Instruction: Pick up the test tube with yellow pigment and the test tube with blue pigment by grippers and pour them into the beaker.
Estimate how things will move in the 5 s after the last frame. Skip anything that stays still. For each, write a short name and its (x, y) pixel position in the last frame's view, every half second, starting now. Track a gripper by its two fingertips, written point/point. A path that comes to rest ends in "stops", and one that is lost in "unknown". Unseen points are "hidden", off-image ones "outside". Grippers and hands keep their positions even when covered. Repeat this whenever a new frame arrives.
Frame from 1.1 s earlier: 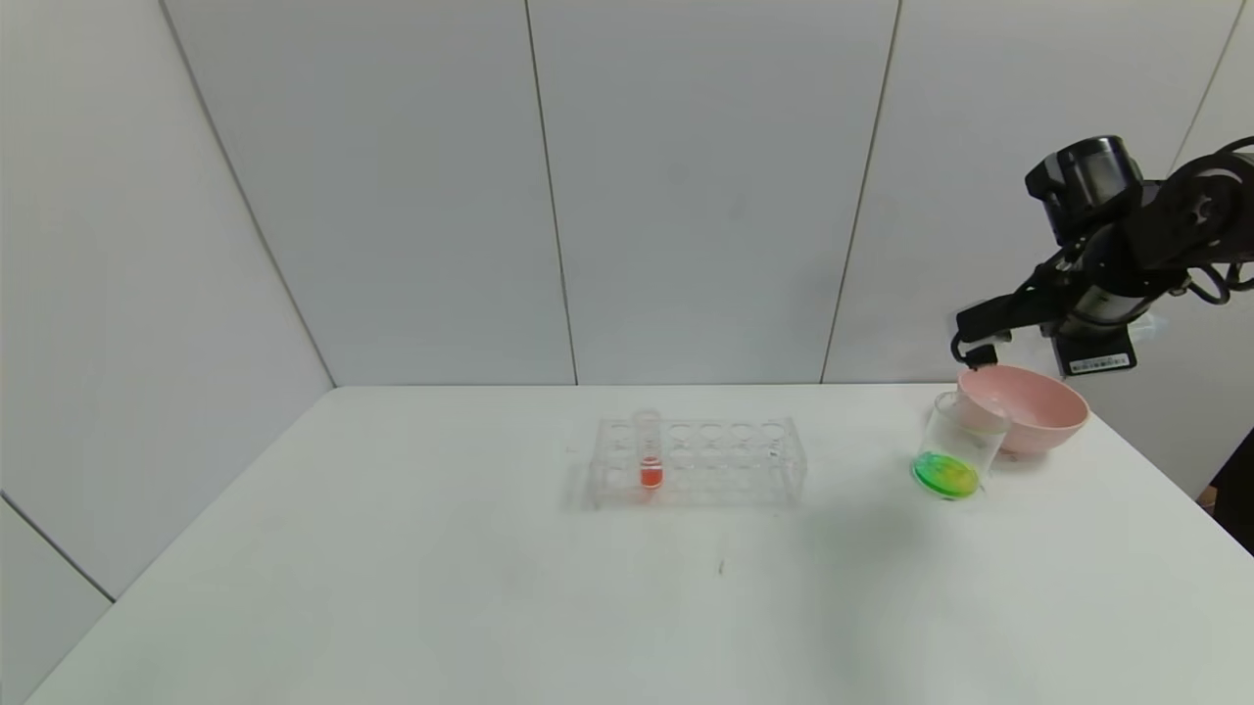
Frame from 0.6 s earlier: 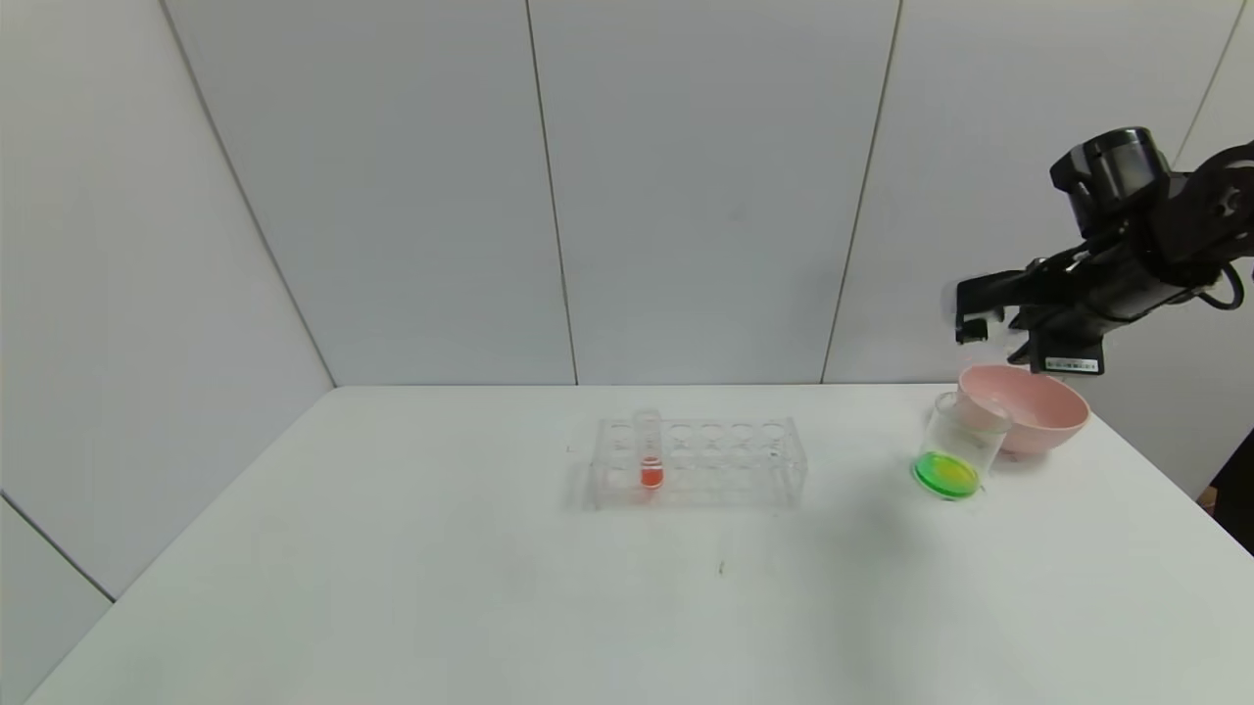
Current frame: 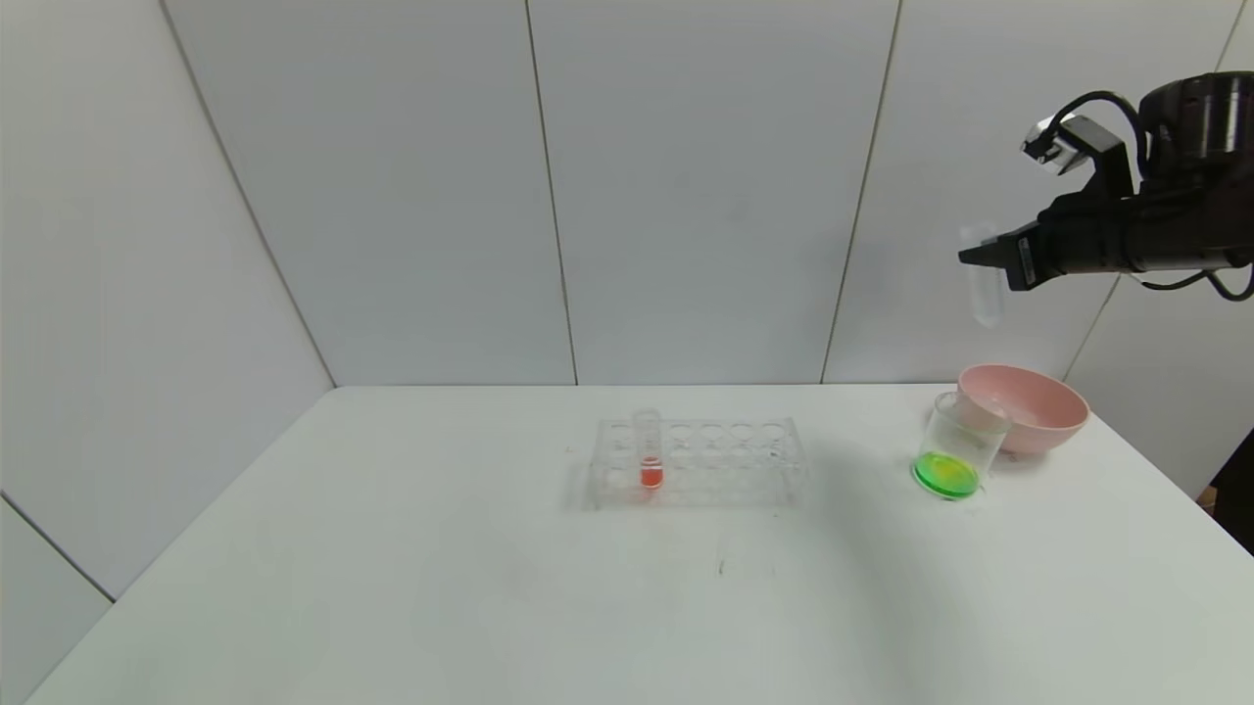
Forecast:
clear empty test tube: (982, 274) (1042, 269) (1060, 304) (1052, 337) (1040, 371) (1031, 398) stops
robot's right gripper: (968, 253)/(985, 244) (1030, 242)/(1050, 237) (1061, 279)/(1082, 276) (1030, 320)/(1050, 318) (1037, 338)/(1064, 337) (1029, 336)/(1086, 333) (1011, 306)/(1081, 300) (1045, 255)/(1132, 250) outside outside outside

